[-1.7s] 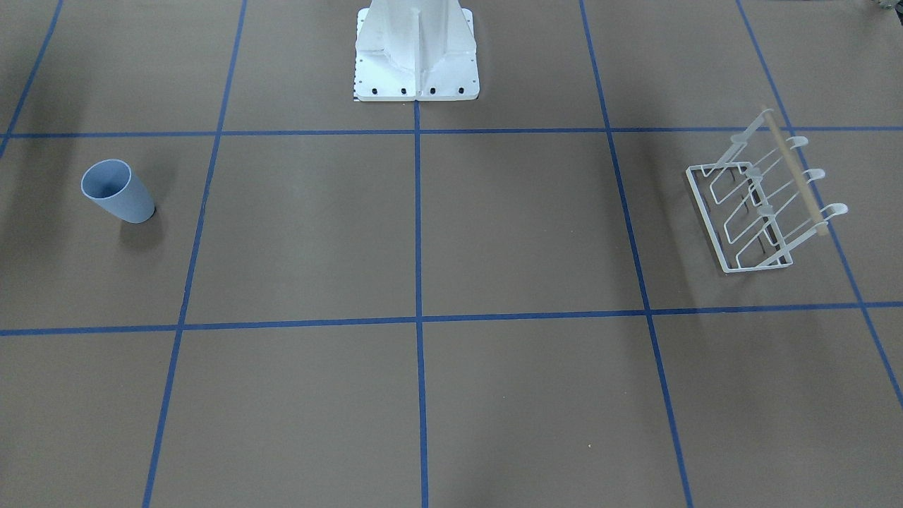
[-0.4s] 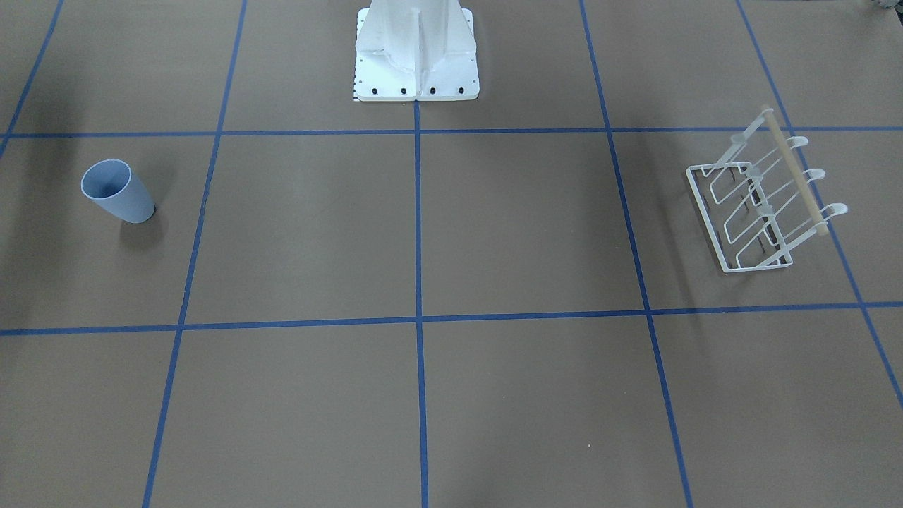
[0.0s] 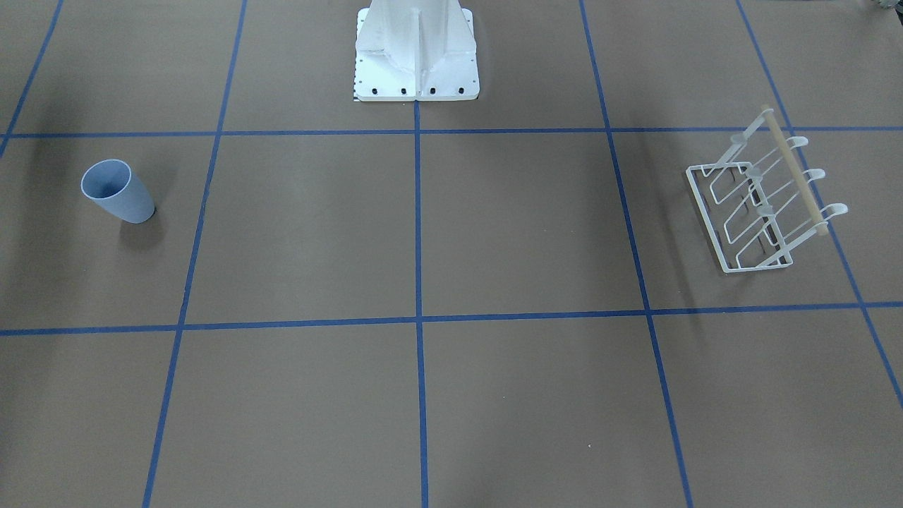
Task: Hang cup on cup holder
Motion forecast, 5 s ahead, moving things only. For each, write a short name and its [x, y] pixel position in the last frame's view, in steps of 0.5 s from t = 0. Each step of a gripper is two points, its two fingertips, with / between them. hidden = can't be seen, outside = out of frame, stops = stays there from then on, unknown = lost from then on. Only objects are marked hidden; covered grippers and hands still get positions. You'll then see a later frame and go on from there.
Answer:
light blue cup: [119, 192] [119, 192] [119, 192] [120, 192] [122, 191] [124, 191] [148, 193] [191, 178] [255, 133] [325, 71] [394, 7]
robot's left gripper: outside outside outside outside outside outside outside outside [833, 197]/[787, 157] [675, 128]/[647, 73] [600, 59]/outside
robot's right gripper: outside outside [85, 189]/[26, 212] [95, 180]/[42, 199] [105, 185]/[70, 199] [95, 192]/[90, 194] [102, 190]/[99, 191] [159, 196]/[156, 197] [218, 146]/[216, 148] [269, 68]/[268, 71] outside/[346, 3]

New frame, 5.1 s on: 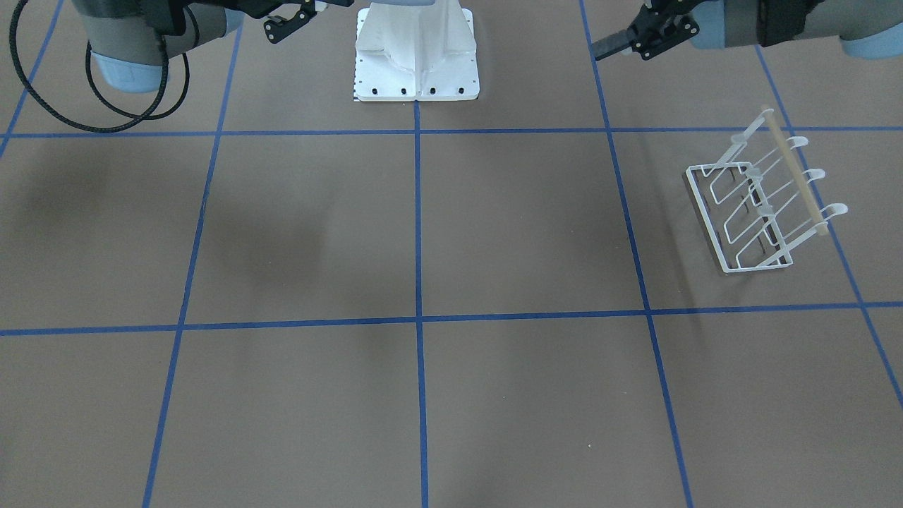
robot's left gripper: [593, 54]/outside [557, 40]/outside [551, 37]/outside [530, 17]/outside outside outside outside outside outside outside outside
robot's right gripper: outside/[352, 0] [372, 15]/[372, 19] [372, 22]/[372, 26] outside/[382, 2] outside outside outside outside outside outside outside

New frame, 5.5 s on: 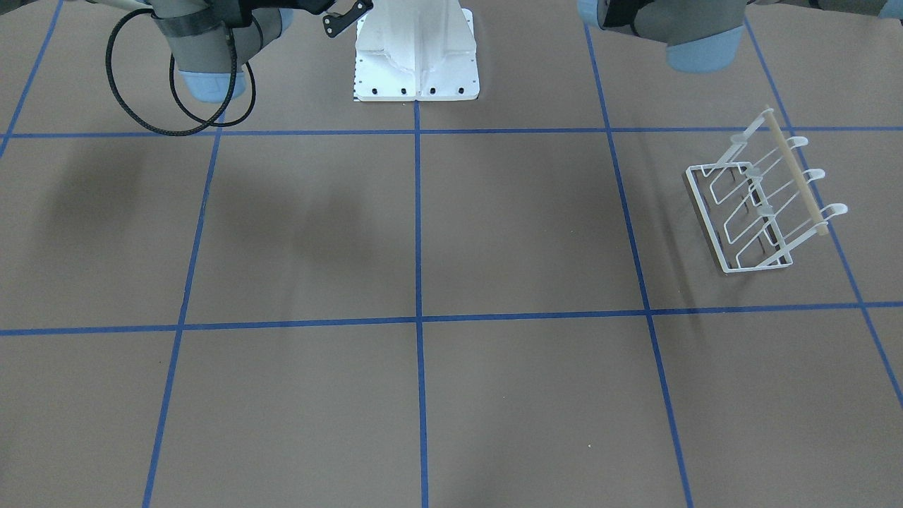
light blue cup: hidden hidden hidden hidden hidden [497, 55] [547, 75] [645, 113] [743, 151] [803, 180] [830, 198]
robot's left gripper: outside outside outside outside outside [503, 42]/outside [573, 89]/[553, 45] [698, 116]/[667, 78] [786, 153]/[750, 122] [843, 175]/[804, 151] [869, 194]/[825, 177]
robot's right gripper: outside outside/[394, 15] outside/[359, 57] [311, 96]/[290, 157] [192, 212]/[144, 246] [31, 255]/outside outside outside outside stops

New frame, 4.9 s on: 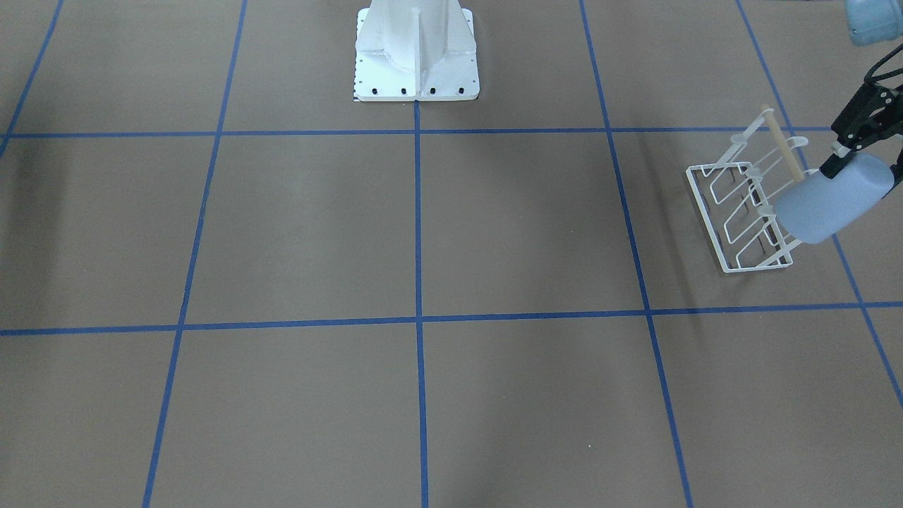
light blue cup: [832, 199] [820, 196] [807, 192] [795, 189] [788, 191] [781, 195] [777, 205] [773, 215] [769, 239] [762, 239] [755, 239]
robot's left gripper: [868, 191]/[824, 173] [842, 203]/[797, 189] [834, 190]/[788, 177] [832, 183]/[788, 171] [829, 185]/[785, 173] [815, 187]/[773, 175] [812, 194]/[770, 183] [806, 210]/[765, 199] [802, 233]/[761, 222] [805, 235]/[754, 219] [810, 231]/[754, 214]

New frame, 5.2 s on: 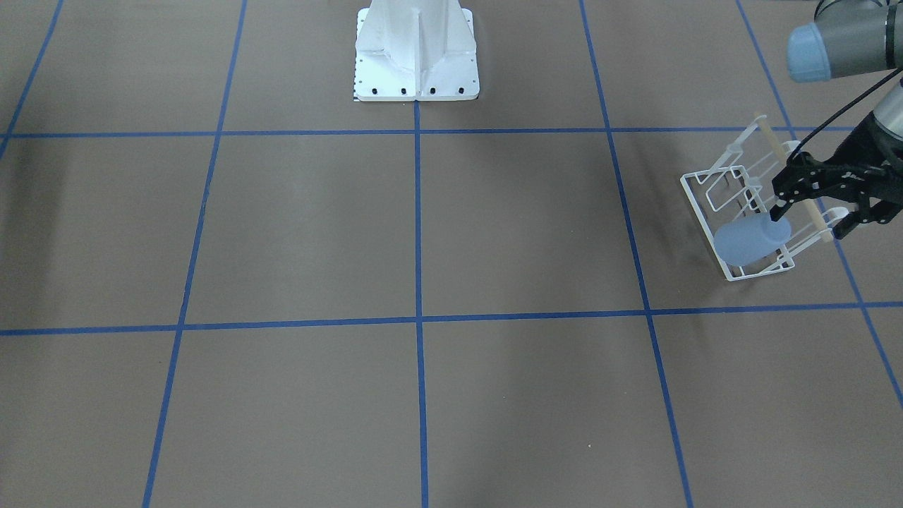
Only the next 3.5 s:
robot's left gripper: [834, 231]/[775, 214] outside/[892, 200] outside outside outside outside outside outside

